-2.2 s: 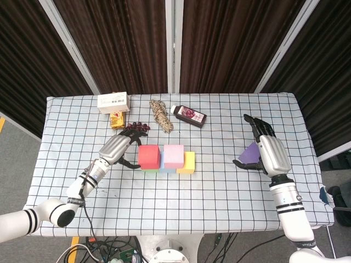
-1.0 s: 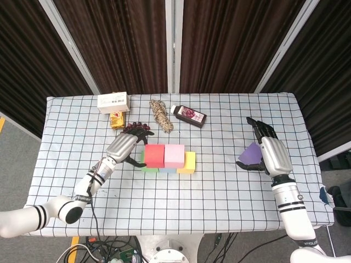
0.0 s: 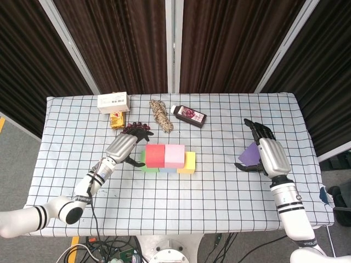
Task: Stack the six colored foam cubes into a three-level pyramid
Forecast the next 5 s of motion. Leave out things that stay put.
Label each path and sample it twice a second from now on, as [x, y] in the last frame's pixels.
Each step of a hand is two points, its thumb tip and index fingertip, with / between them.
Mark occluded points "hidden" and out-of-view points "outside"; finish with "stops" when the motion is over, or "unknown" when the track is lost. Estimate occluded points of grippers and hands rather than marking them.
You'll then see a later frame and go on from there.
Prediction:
left robot hand: [145, 164]/[154, 134] [129, 161]/[131, 129] [118, 163]/[120, 132] [133, 164]/[137, 134] [140, 165]/[144, 134] [142, 165]/[146, 134] [136, 164]/[138, 133] [112, 163]/[112, 130] [87, 168]/[85, 132] [76, 171]/[73, 135] [70, 171]/[67, 136]
right robot hand: [235, 163]/[244, 119] [235, 163]/[245, 118] [236, 161]/[244, 120] [241, 162]/[251, 121] [242, 162]/[252, 121] [242, 162]/[252, 121] [243, 162]/[253, 121] [253, 162]/[265, 122] [264, 166]/[277, 129] [262, 167]/[276, 134] [254, 167]/[268, 135]

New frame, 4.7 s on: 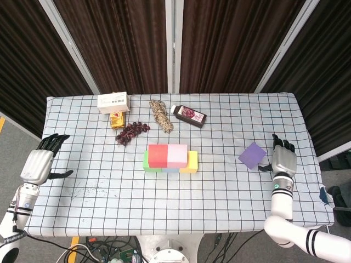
purple foam cube: [252, 156] [252, 156] [251, 156] [251, 153] [226, 137] [197, 136] [176, 146] [166, 149] [163, 149] stops
left robot hand: [73, 171]/[70, 135] [69, 171]/[66, 136] [68, 172]/[64, 138] [70, 174]/[67, 139] [68, 179]/[63, 143] [66, 186]/[60, 149] [64, 192]/[60, 155] [64, 194]/[61, 157] stops
right robot hand: [258, 167]/[273, 134] [251, 167]/[265, 135] [246, 166]/[261, 134] [247, 160]/[262, 128] [225, 147]/[231, 108] [199, 147]/[192, 105] [179, 157]/[163, 116] [168, 160]/[155, 118] [164, 160]/[154, 119] stops

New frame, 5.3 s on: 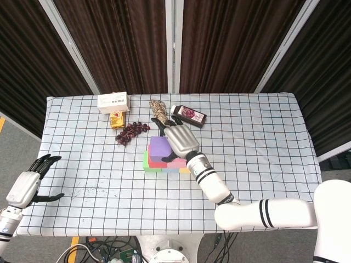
left robot hand: [64, 194]/[61, 157] [65, 195]/[63, 157] [66, 194]/[64, 157] [67, 190]/[63, 152] [86, 168]/[78, 132] [114, 159]/[108, 125] [133, 159]/[128, 125] [137, 158]/[132, 124] [136, 157]/[129, 123] [138, 157]/[132, 124] [140, 157]/[133, 124]
right robot hand: [162, 159]/[151, 119] [163, 159]/[154, 118] [163, 159]/[153, 119] [165, 160]/[155, 120] [187, 154]/[181, 112] [206, 153]/[208, 112] [210, 154]/[212, 116] [200, 154]/[205, 119] [189, 154]/[193, 120] [186, 153]/[189, 119] [184, 153]/[186, 120]

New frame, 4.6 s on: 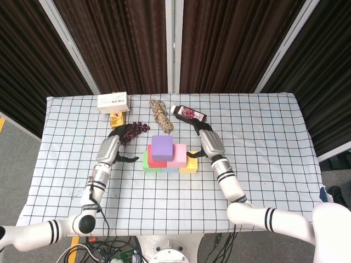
red foam cube: [157, 156] [154, 156] [154, 156] [154, 156] [154, 156] [153, 156] [151, 157] stops
pink foam cube: [177, 156] [173, 156] [173, 156] [173, 156] [173, 156] [173, 156] [171, 156] stops
green foam cube: [152, 161] [149, 162] [149, 162] [149, 162] [149, 162] [148, 162] [146, 162] stops
blue foam cube: [171, 162] [168, 162] [168, 162] [168, 162] [168, 162] [167, 162] [166, 162] stops
yellow foam cube: [189, 162] [189, 162] [189, 162] [189, 162] [189, 162] [186, 162] [184, 162] stops
purple foam cube: [162, 148] [159, 149] [159, 149] [159, 149] [159, 149] [158, 149] [156, 150] stops
left robot hand: [139, 158]/[133, 124] [140, 157]/[133, 124] [139, 157]/[133, 123] [121, 154]/[112, 121] [100, 152]/[88, 119] [92, 151]/[79, 118] [92, 151]/[79, 118] [92, 152]/[80, 119] [93, 152]/[81, 119] [93, 153]/[81, 120] [89, 156]/[79, 120]
right robot hand: [186, 153]/[189, 119] [183, 153]/[186, 120] [185, 152]/[188, 119] [199, 152]/[202, 120] [201, 154]/[205, 123] [195, 154]/[197, 125] [192, 155]/[192, 125] [191, 155]/[193, 125] [190, 157]/[190, 128] [192, 153]/[196, 123] [230, 148]/[235, 107]

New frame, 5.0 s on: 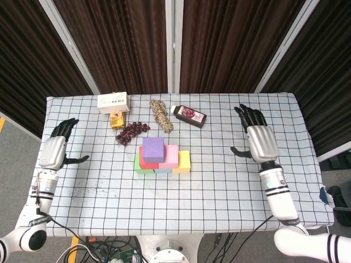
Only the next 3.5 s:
left robot hand: [89, 156]/[79, 120] [94, 160]/[84, 125] [102, 165]/[94, 130] [122, 166]/[116, 131] [133, 165]/[127, 131] [136, 165]/[131, 131] [128, 162]/[122, 128] [107, 159]/[97, 123]
right robot hand: [230, 148]/[235, 107] [244, 161]/[251, 119] [255, 171]/[264, 128] [256, 171]/[265, 129] [258, 171]/[267, 130] [260, 171]/[270, 130] [261, 172]/[271, 130] [263, 173]/[273, 133]

